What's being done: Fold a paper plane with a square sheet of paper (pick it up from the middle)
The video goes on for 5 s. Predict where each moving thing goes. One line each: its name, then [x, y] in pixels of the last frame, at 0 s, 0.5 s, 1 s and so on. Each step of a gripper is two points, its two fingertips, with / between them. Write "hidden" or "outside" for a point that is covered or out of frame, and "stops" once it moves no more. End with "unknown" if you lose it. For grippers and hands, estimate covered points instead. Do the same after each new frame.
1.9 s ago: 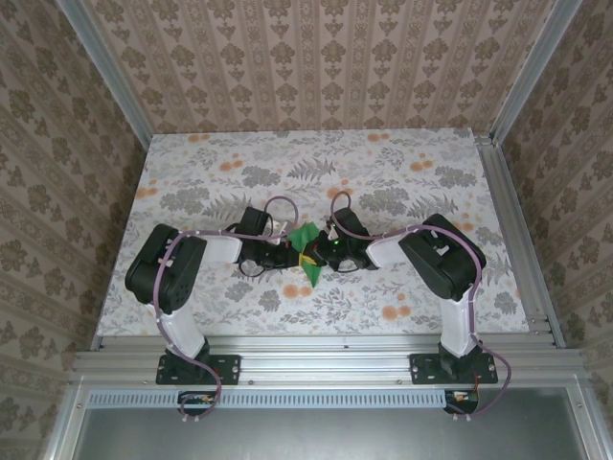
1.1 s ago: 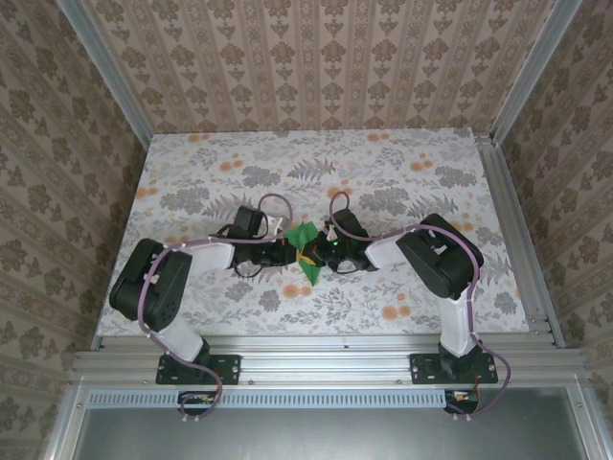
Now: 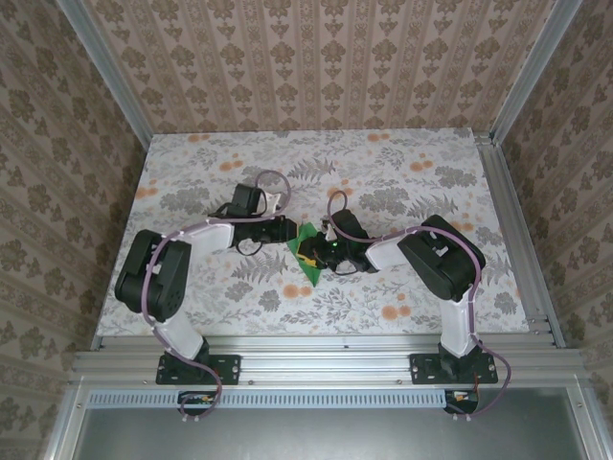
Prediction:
robot's left gripper: [294, 233]/[297, 233] [299, 241]/[302, 241] [295, 247]/[298, 247] [296, 247]/[298, 247] [297, 246]/[299, 247] stops
robot's right gripper: [297, 255]/[301, 259] [297, 256]/[301, 259] [298, 256]/[301, 259] [301, 259]/[304, 262] [303, 271]/[306, 272] [306, 278]/[309, 279] [299, 275]/[302, 276] [306, 283]/[308, 284] [308, 285]/[311, 285] [312, 289]/[314, 289] [309, 261]/[310, 262]

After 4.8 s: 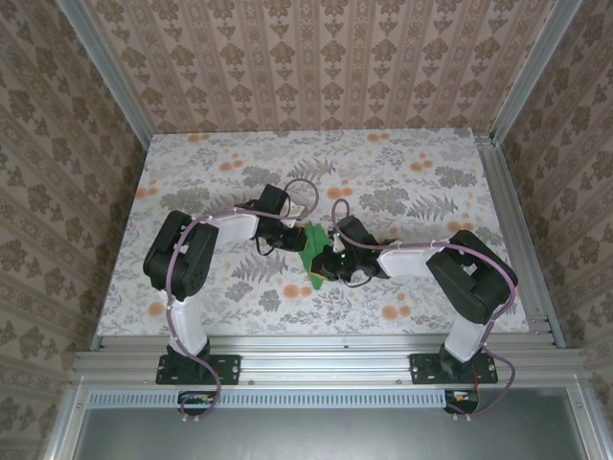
robot's left gripper: [302, 246]/[303, 247] [302, 246]/[304, 247] [299, 236]/[304, 236] [302, 268]/[304, 268] [312, 277]/[314, 277] [312, 283]/[313, 283] [311, 283]/[311, 283] [308, 282]/[308, 282] stops
robot's right gripper: [310, 271]/[312, 272] [310, 266]/[312, 267] [311, 267]/[312, 268] [309, 268]/[310, 268] [309, 268]/[309, 268] [308, 267]/[309, 268] [304, 255]/[305, 256] [308, 248]/[308, 248] [309, 237]/[309, 238] [311, 226]/[312, 227] [323, 210]/[324, 211]

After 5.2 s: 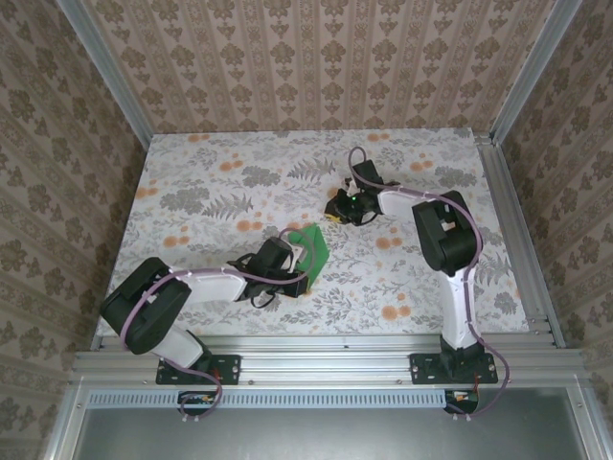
green folded paper: [308, 253] [308, 256] [308, 258] [308, 260] [310, 260] [308, 262] [306, 261] [302, 259] [299, 258] [296, 257] [292, 257]
robot's left gripper: [303, 284]/[305, 285] [299, 279]/[305, 281] [289, 271]/[295, 271] [287, 271]/[294, 271] [296, 267]/[301, 267] [297, 269]/[298, 269] [294, 268]/[294, 268] [291, 267]/[291, 267] [287, 266]/[287, 266] stops
robot's right gripper: [325, 214]/[328, 216] [311, 248]/[319, 253] [302, 258]/[311, 263] [304, 257]/[314, 262] [309, 256]/[318, 262] [301, 257]/[310, 263] [301, 257]/[311, 263] [295, 252]/[304, 258] [292, 256]/[300, 261] [292, 257]/[299, 261] [290, 255]/[294, 258]

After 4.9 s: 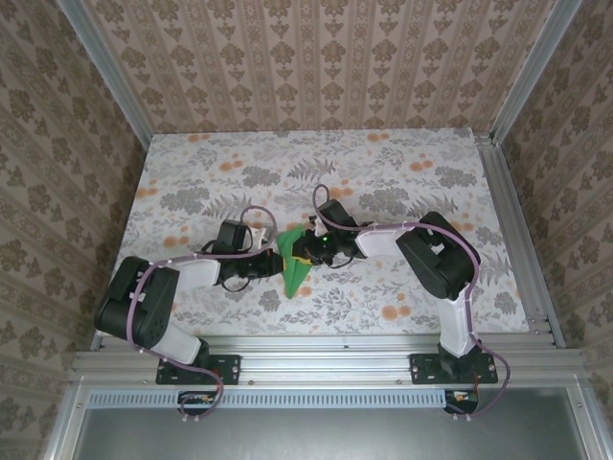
green folded paper: [294, 257] [291, 258] [290, 259] [290, 254] [293, 243] [296, 234] [296, 231] [297, 231] [297, 232] [298, 231] [289, 222]
robot's left gripper: [284, 266]/[285, 266] [282, 267]/[283, 267] [281, 268]/[282, 267] [274, 265]/[282, 263] [266, 257]/[282, 253] [270, 260]/[284, 251] [277, 259]/[289, 248] [281, 254]/[291, 245] [286, 248]/[290, 244] [288, 246]/[289, 246] [279, 242]/[279, 242]
robot's right gripper: [291, 256]/[295, 259] [286, 256]/[292, 258] [286, 259]/[290, 260] [288, 255]/[288, 256] [292, 240]/[293, 240] [294, 229]/[294, 229] [295, 226]/[295, 227] [295, 226]/[295, 226] [297, 228]/[298, 229] [298, 228]/[298, 229] [311, 222]/[319, 229]

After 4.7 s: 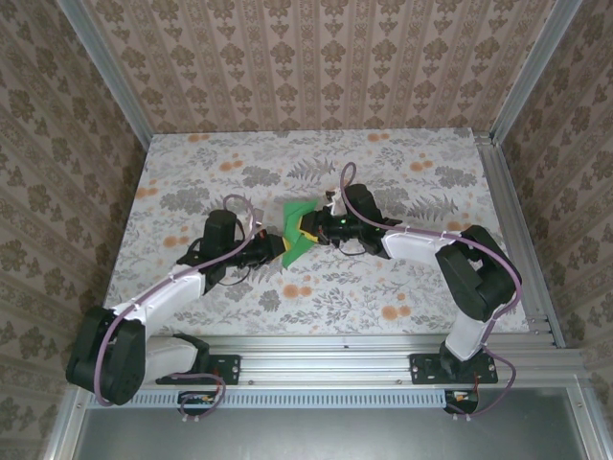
green folded paper: [298, 231] [283, 217] [290, 231] [308, 249] [313, 252] [314, 253] [316, 254] [318, 255] [320, 256] stops
robot's left gripper: [288, 247]/[289, 246] [271, 237]/[271, 237] [277, 244]/[277, 244] [308, 264]/[312, 273] [319, 270]/[333, 285] [270, 256]/[288, 259] [267, 259]/[284, 257] [273, 259]/[289, 256] [291, 266]/[305, 262] [300, 263]/[312, 258] [307, 257]/[313, 255]
robot's right gripper: [297, 227]/[300, 231] [326, 220]/[335, 227] [363, 217]/[373, 227] [377, 216]/[386, 226] [367, 227]/[375, 236] [316, 258]/[320, 260] [307, 265]/[309, 266] [318, 270]/[319, 270] stops

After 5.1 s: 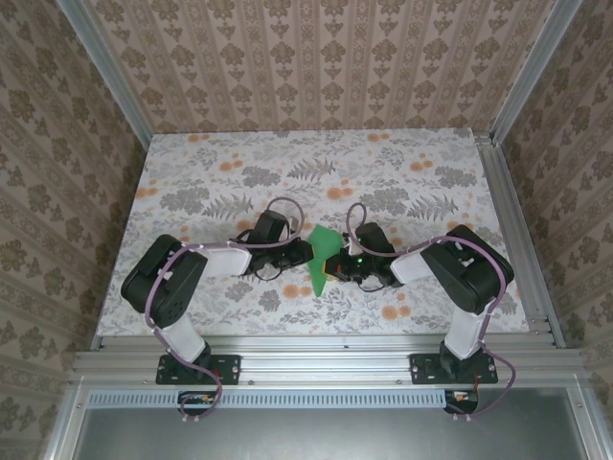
robot's left gripper: [309, 257]/[312, 255] [309, 261]/[309, 261] [309, 262]/[309, 262] [308, 263]/[309, 263] [310, 261]/[311, 261] [309, 262]/[313, 262] [307, 259]/[314, 259] [309, 264]/[309, 264] [317, 264]/[317, 264] stops

